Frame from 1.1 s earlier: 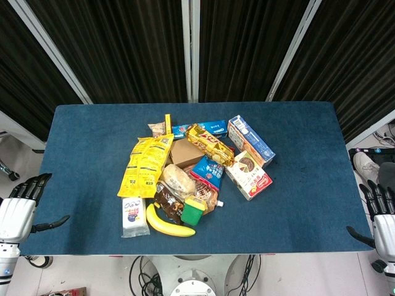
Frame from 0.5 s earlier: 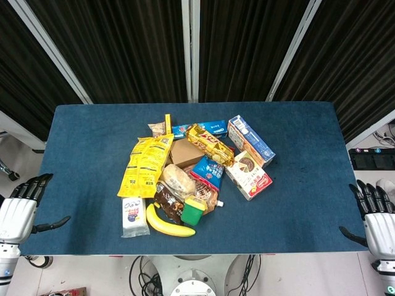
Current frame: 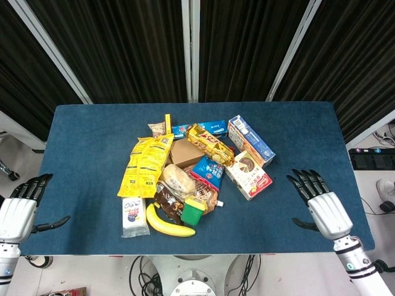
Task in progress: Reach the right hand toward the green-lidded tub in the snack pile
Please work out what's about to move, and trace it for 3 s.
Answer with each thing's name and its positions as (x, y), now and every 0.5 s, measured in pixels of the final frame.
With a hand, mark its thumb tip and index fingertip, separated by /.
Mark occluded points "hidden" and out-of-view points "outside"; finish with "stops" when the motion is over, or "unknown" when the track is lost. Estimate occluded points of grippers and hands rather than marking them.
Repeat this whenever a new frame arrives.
left robot hand: (70, 216)/(52, 175) (66, 218)/(48, 176) (63, 219)/(45, 177) (61, 219)/(42, 177) (58, 220)/(38, 179) stops
right robot hand: (293, 219)/(287, 176) (245, 220)/(226, 187) (211, 220)/(189, 194) (198, 219)/(177, 196) (196, 218)/(178, 198) (194, 216)/(183, 201) (195, 215)/(183, 200)

